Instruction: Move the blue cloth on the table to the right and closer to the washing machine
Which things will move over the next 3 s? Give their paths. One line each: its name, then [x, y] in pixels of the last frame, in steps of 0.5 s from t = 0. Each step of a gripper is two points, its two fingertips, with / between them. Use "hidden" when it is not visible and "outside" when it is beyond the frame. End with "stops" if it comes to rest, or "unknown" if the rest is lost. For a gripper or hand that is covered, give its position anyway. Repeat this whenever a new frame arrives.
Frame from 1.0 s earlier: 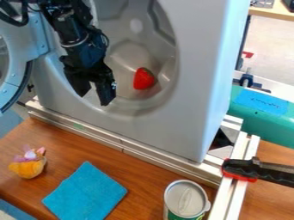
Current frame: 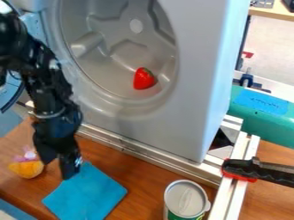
blue cloth: [85, 196] [85, 196] [85, 196] [91, 191] [101, 184] [111, 176] [113, 175]
black robot gripper: [47, 163]/[66, 178] [55, 177]/[74, 193] [63, 190]/[83, 208] [76, 189]/[97, 205] [92, 177]/[115, 190] [108, 165]/[132, 176] [87, 130]/[114, 141]

